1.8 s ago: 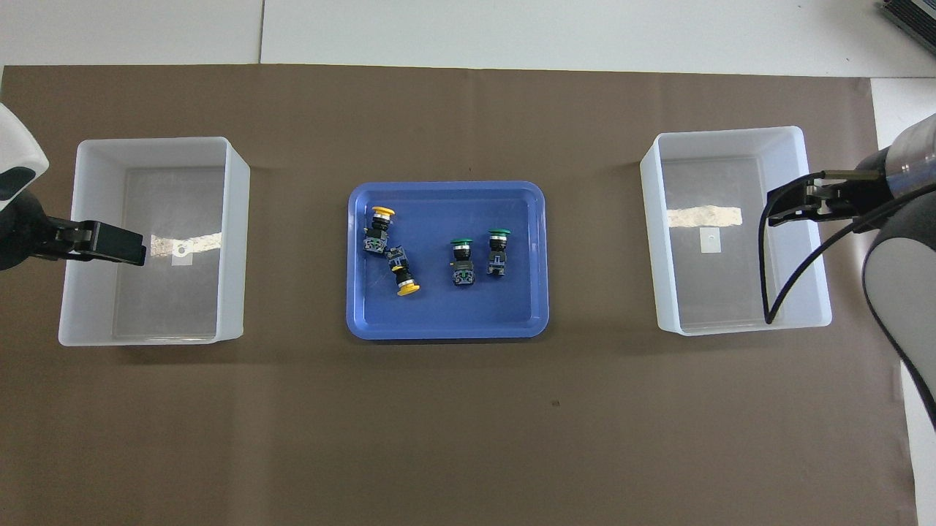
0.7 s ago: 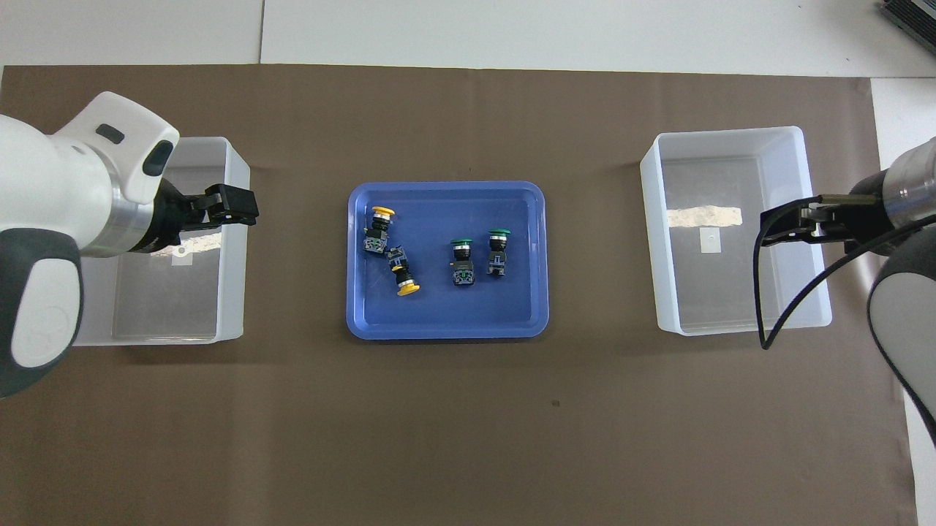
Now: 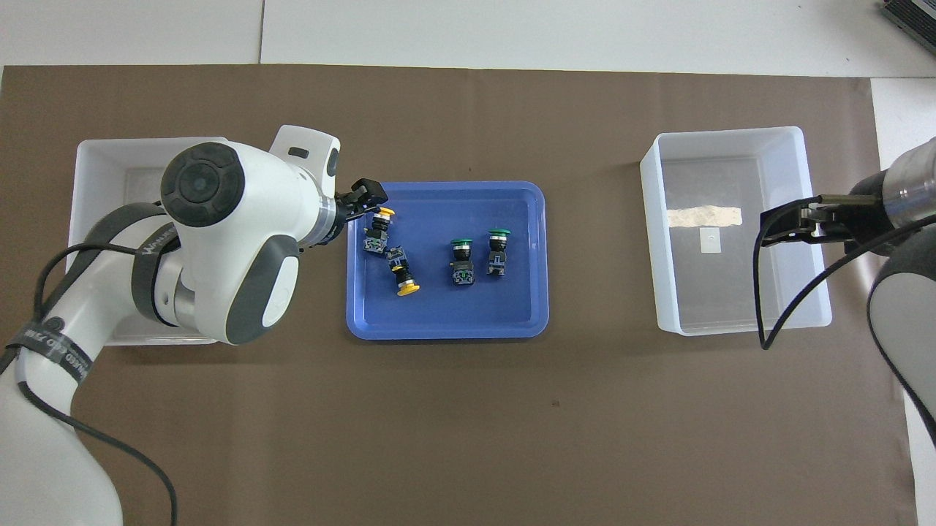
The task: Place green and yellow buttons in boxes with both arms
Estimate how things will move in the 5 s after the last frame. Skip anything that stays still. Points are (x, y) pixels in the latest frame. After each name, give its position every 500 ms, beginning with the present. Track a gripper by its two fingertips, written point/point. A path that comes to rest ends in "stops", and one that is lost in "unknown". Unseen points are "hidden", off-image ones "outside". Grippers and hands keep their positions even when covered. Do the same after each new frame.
yellow push button: (402, 272) (402, 272) (404, 272) (409, 269) (351, 249) (283, 227) (172, 220) (144, 240) (166, 256) stops
robot's left gripper: (373, 205)/(325, 235) (421, 238)/(375, 263) (427, 254)/(382, 278) (419, 262)/(395, 274) (395, 248)/(378, 257) (298, 218)/(278, 227) (160, 204)/(141, 211) (158, 237)/(140, 242) (175, 252)/(152, 257) (180, 239)/(126, 251) (160, 214)/(99, 226)
robot's right gripper: (846, 243)/(767, 237) (846, 243)/(767, 237) (846, 243)/(767, 237) (846, 243)/(767, 237) (846, 243)/(767, 237) (846, 243)/(767, 237) (848, 244)/(769, 237) (846, 244)/(767, 237) (846, 243)/(767, 237) (775, 235)/(701, 227) (630, 232)/(567, 223)

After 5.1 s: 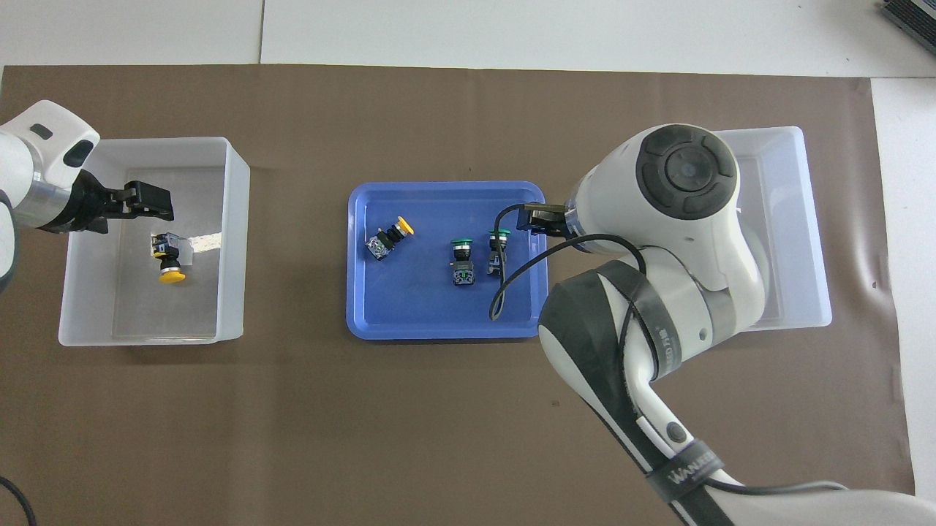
green push button: (497, 251) (497, 251) hidden hidden (510, 244) (593, 204) (694, 192) (733, 203) (712, 212) (710, 208) (715, 200)
robot's left gripper: (166, 211)/(104, 224) (155, 209)/(84, 223) (126, 257)/(44, 253) (116, 260)/(33, 257) (110, 259)/(26, 257) (115, 250)/(32, 250) (269, 199)/(199, 208) (358, 176)/(302, 180) (397, 219)/(348, 199) (413, 249)/(368, 224) (417, 257)/(373, 232)
robot's right gripper: (596, 236)/(535, 227) (536, 254)/(482, 247) (525, 260)/(476, 255) (512, 258)/(491, 256) (516, 247)/(498, 245) (606, 211)/(586, 207) (711, 200)/(690, 199) (751, 210)/(730, 212) (727, 217)/(709, 219) (721, 214)/(703, 216) (726, 204)/(708, 205)

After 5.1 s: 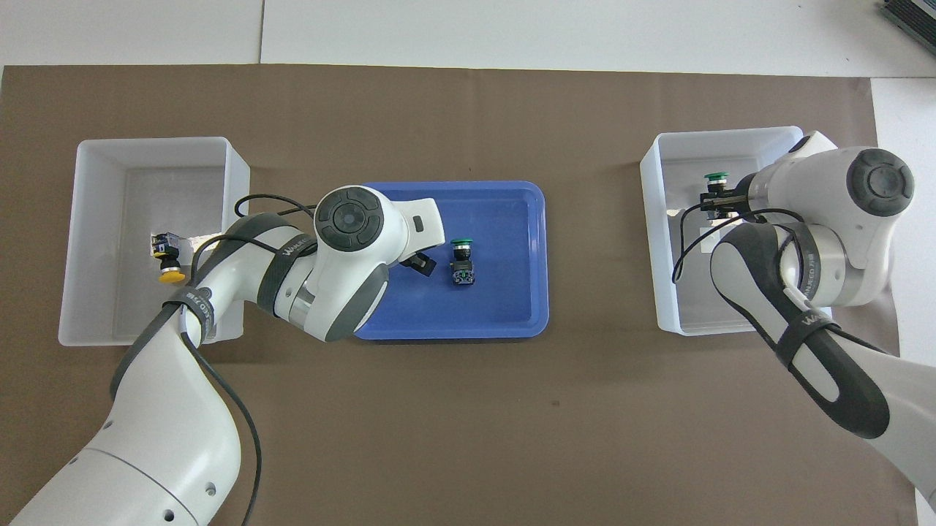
yellow push button: hidden (404, 244) (330, 217) (199, 216) (159, 253) (171, 274) (187, 282) stops
green push button: (717, 197) (733, 199) (736, 199) hidden (736, 199) (736, 199) (736, 199) (736, 199) hidden (736, 199) (736, 199)
green push button: (462, 262) (462, 262) (462, 262) (462, 262) (462, 262) hidden hidden hidden hidden (692, 194) (713, 197)
robot's left gripper: (417, 258)/(373, 234) (411, 250)/(390, 242) (357, 222)/(331, 220) (203, 216)/(174, 220) (155, 259)/(131, 264) (185, 284)/(161, 288) (175, 247)/(120, 257) (180, 240)/(113, 236) (150, 235)/(70, 229) (133, 236)/(50, 231) (132, 239)/(50, 233)
robot's right gripper: (730, 200)/(706, 201) (760, 172)/(705, 174) (771, 169)/(709, 170) (663, 189)/(604, 184) (531, 229)/(475, 225) (499, 234)/(447, 235) (484, 247)/(439, 250) (476, 248)/(459, 249) (572, 193)/(552, 192) (696, 180)/(674, 182) (733, 191)/(713, 194)

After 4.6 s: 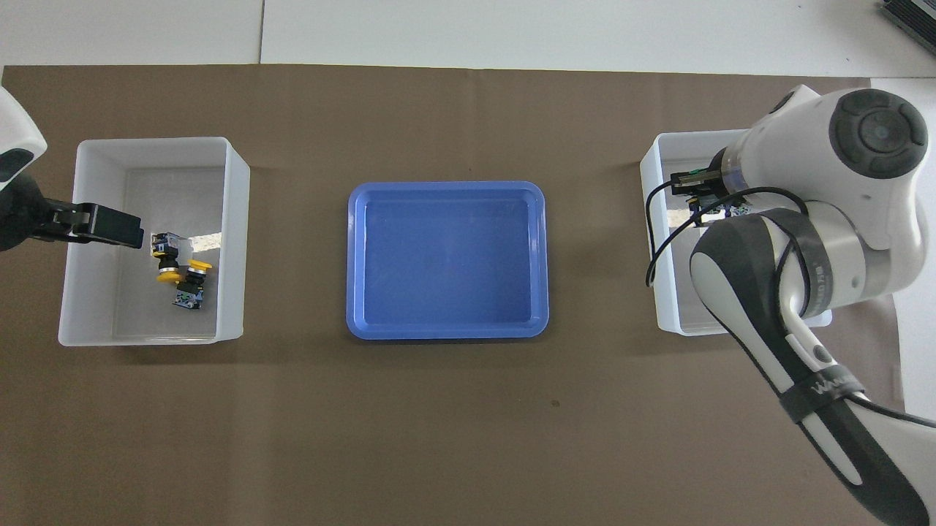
robot's right gripper: (710, 185)/(688, 187) (729, 189)/(709, 192) (728, 183)/(710, 185) (736, 180)/(697, 184) (765, 168)/(708, 171) (809, 187)/(736, 186) (853, 221)/(771, 216) (857, 236)/(775, 237) (856, 236)/(774, 236) (855, 235)/(772, 236) (867, 237)/(784, 236)

